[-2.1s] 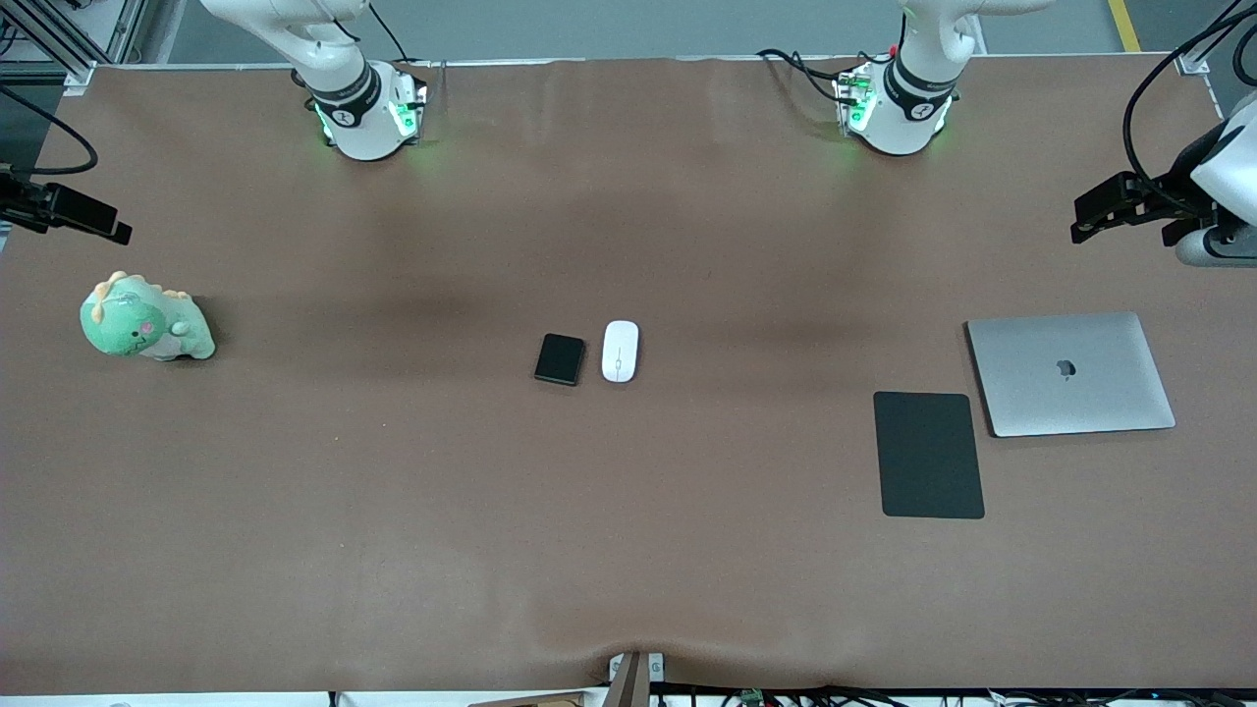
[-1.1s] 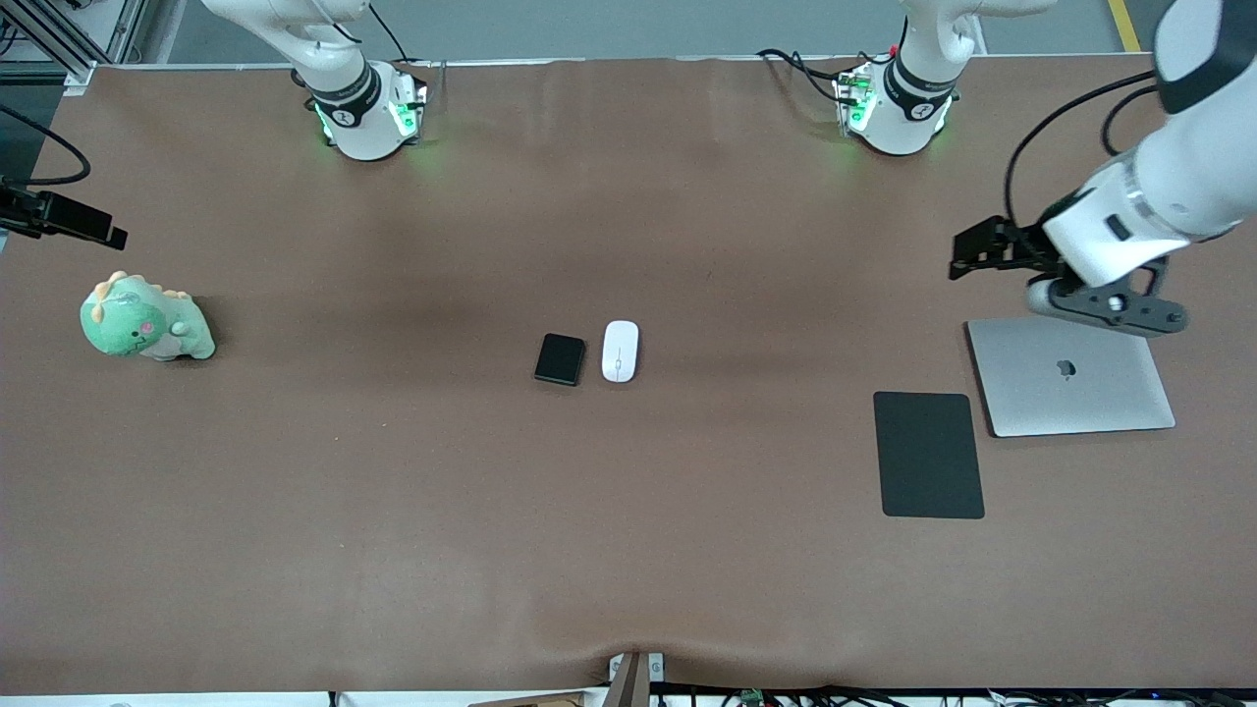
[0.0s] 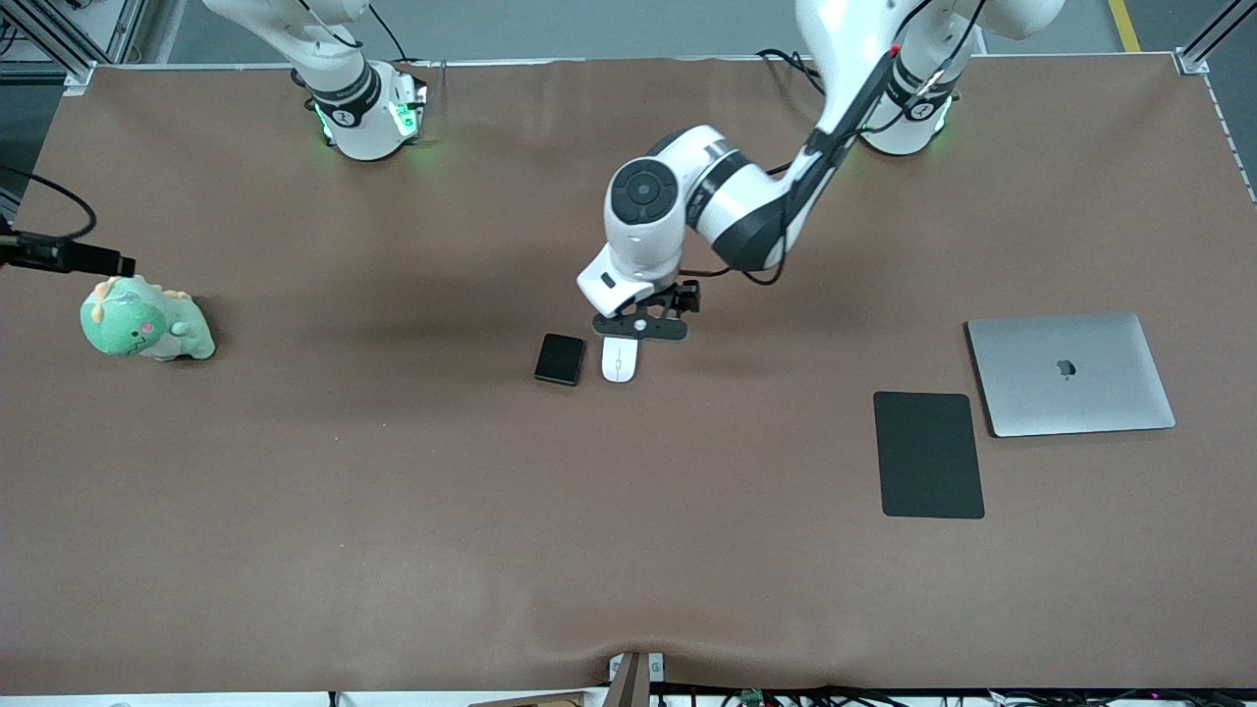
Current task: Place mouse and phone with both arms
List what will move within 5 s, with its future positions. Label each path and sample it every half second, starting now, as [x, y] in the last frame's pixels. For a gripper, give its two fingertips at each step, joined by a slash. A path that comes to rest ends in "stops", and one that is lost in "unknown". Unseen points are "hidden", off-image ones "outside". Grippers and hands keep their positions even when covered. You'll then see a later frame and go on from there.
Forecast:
white computer mouse: [621, 350] [621, 350] [621, 350] [621, 350] hidden hidden hidden [937, 456] stops
robot's left gripper: [617, 307]/[672, 312] [600, 325]/[650, 330] [598, 332]/[647, 337] [599, 348]/[642, 353] [607, 363]/[641, 366] [714, 410]/[752, 407] [852, 428]/[890, 429] [918, 454]/[954, 454] [909, 459]/[945, 458] [923, 456]/[978, 455] [972, 403]/[1039, 402]
robot's right gripper: [62, 260]/[134, 270] [128, 297]/[193, 303] [227, 331]/[287, 335] [295, 336]/[349, 338] [391, 343]/[441, 342] [470, 342]/[516, 345] [524, 354]/[567, 356] [526, 359]/[570, 360] [521, 356]/[564, 362] [509, 347]/[558, 354] [531, 356]/[579, 365]

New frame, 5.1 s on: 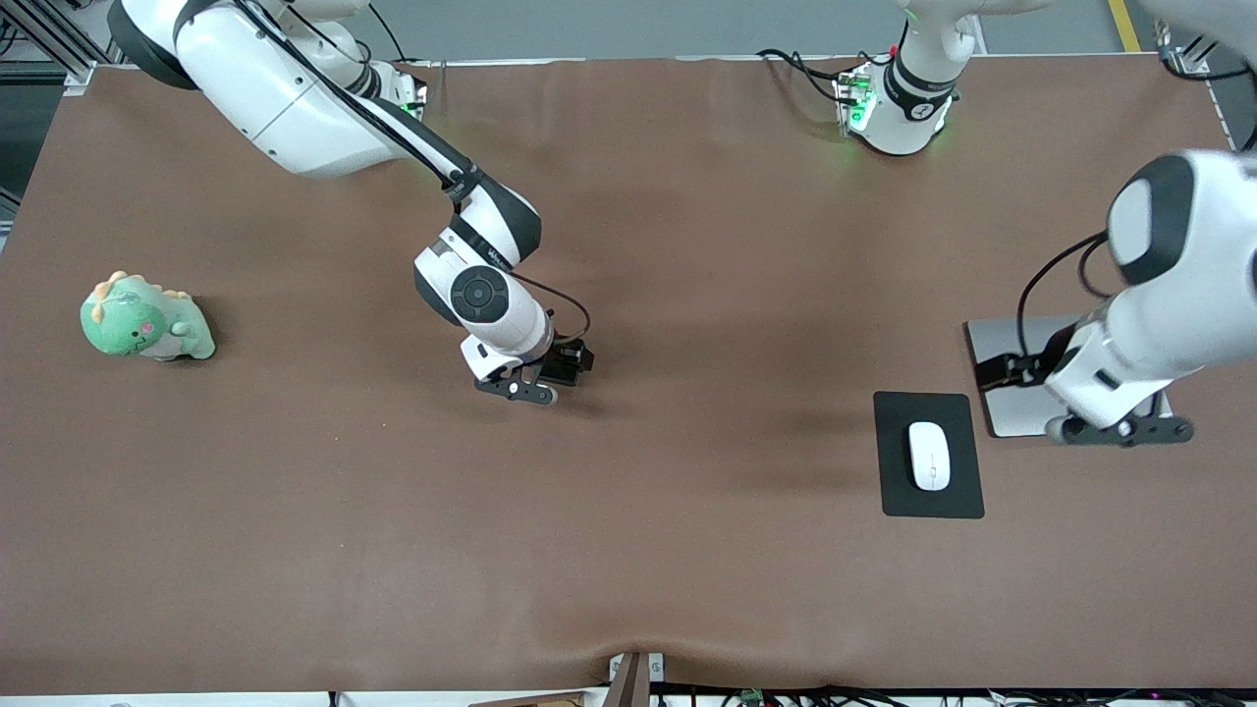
small black phone: [560, 359] [560, 359] [560, 359] [536, 358] [449, 348] [351, 337] [319, 336] stops
robot's left gripper: [985, 385]/[1054, 384] [1057, 305]/[1136, 311] [1082, 230]/[1166, 236] [1078, 232]/[1162, 240] [1091, 241]/[1177, 248] stops
robot's right gripper: [533, 357]/[580, 366] [532, 357]/[580, 366] [530, 359]/[577, 368] [526, 355]/[566, 366] [425, 352]/[469, 359] [320, 343]/[363, 344] [297, 340]/[337, 340] [298, 343]/[344, 343] [231, 328]/[289, 327] [116, 352]/[191, 352] [88, 280]/[170, 282]

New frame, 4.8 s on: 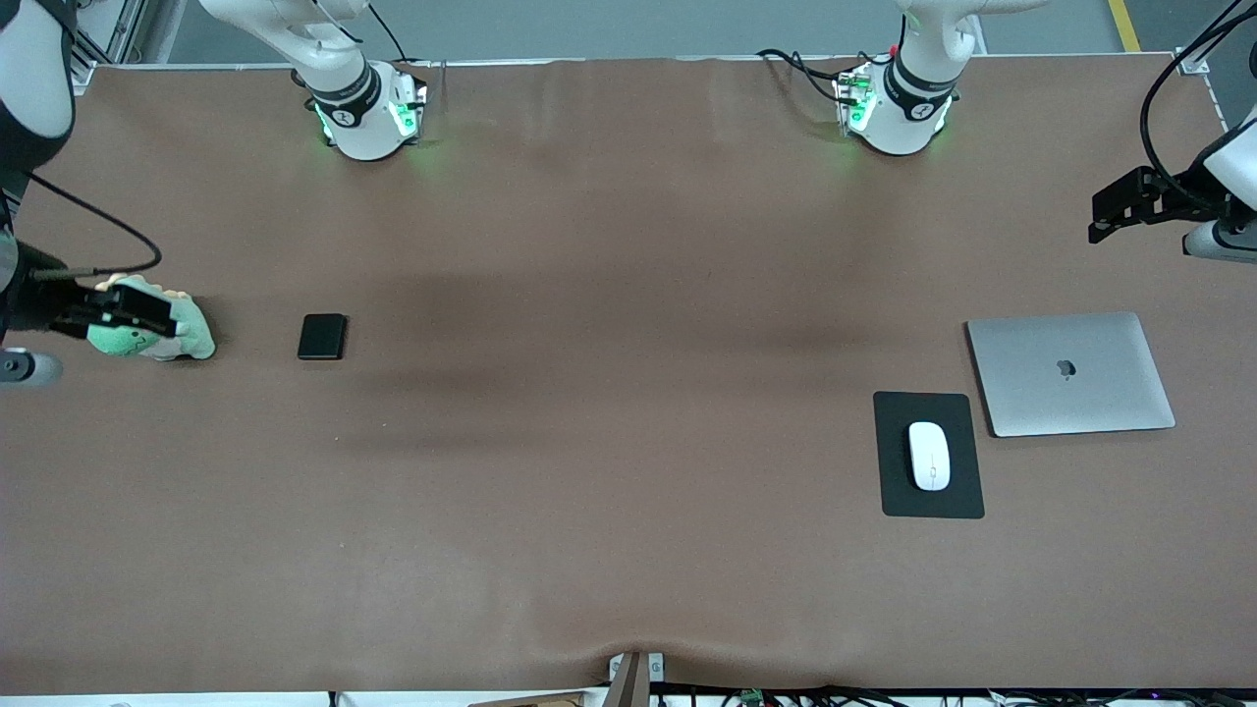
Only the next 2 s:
robot's right gripper: [91, 329]/[171, 328] [81, 250]/[163, 253] [75, 231]/[151, 236] [39, 232]/[120, 238] [29, 224]/[110, 232]

